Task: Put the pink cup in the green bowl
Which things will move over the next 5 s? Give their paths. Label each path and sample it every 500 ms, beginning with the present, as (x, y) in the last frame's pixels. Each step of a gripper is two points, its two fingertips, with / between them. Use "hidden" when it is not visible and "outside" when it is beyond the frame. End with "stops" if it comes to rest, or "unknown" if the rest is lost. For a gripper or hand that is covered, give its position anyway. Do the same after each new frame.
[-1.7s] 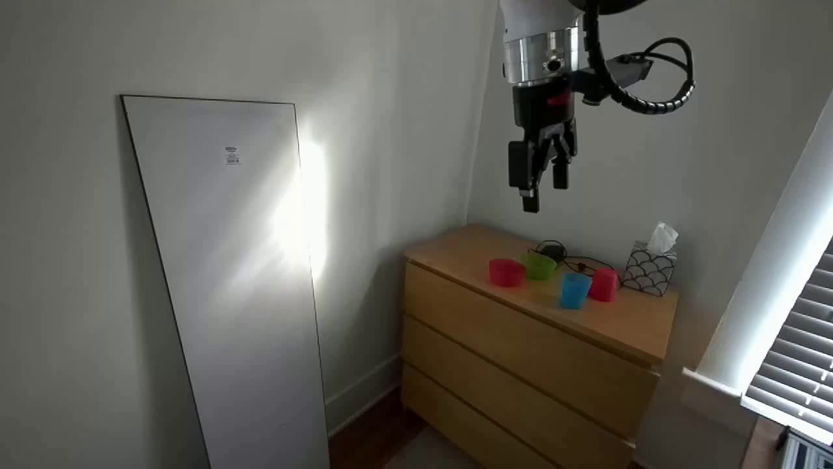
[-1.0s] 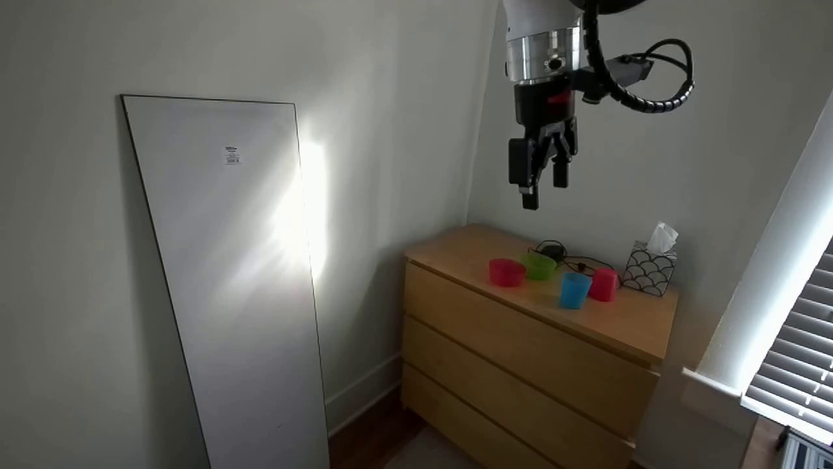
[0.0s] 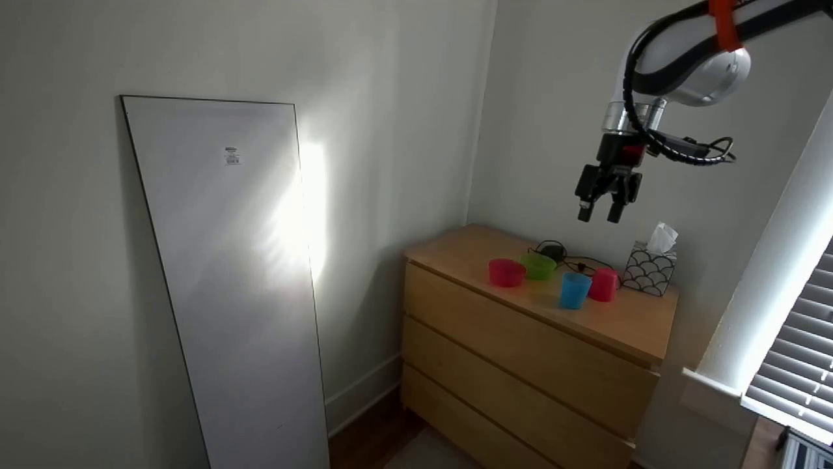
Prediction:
gripper: (613, 221)/(586, 221) (632, 214)/(602, 211) (620, 217)/(588, 214) (619, 223)/(586, 221) (623, 241)/(589, 240) (626, 258)/(592, 257) (633, 266)/(599, 264) (630, 269)/(597, 265) (627, 276)/(594, 271) (615, 276)/(593, 271) (610, 274)/(589, 270)

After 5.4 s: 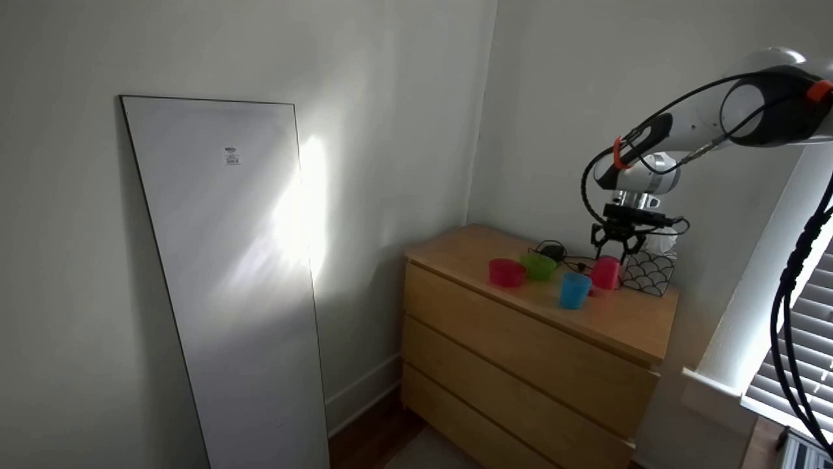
pink cup: (605, 272) (597, 235) (568, 213) (552, 222) (544, 234) (541, 242) (539, 246) (538, 249) (538, 253) (538, 258) (538, 261)
gripper: (621, 264)/(599, 260) (614, 225)/(594, 220) (583, 204)/(564, 199) (565, 214)/(546, 210) (558, 225)/(539, 223) (555, 233)/(536, 231) (552, 239)/(534, 236) (551, 239)/(533, 236) (550, 246)/(531, 244) (551, 249)/(533, 247) (557, 243)/(530, 240)

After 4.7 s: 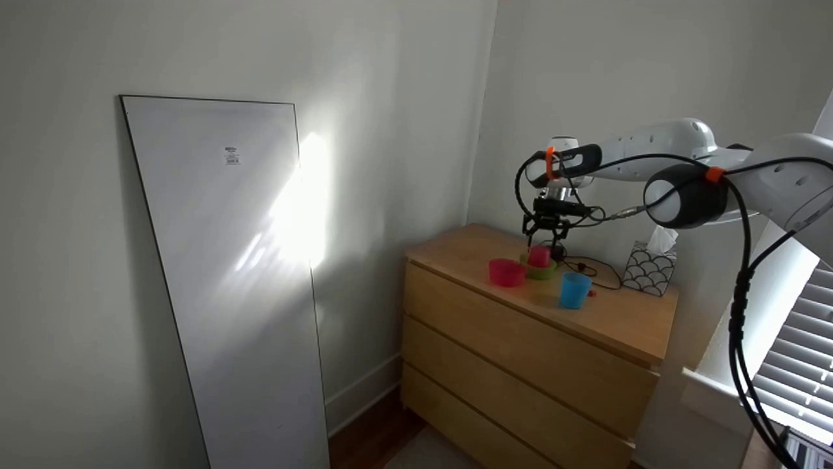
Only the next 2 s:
gripper: (553, 249)/(531, 247) (558, 238)/(531, 236) (556, 228)/(529, 228) (551, 237)/(523, 239) (555, 232)/(529, 234)

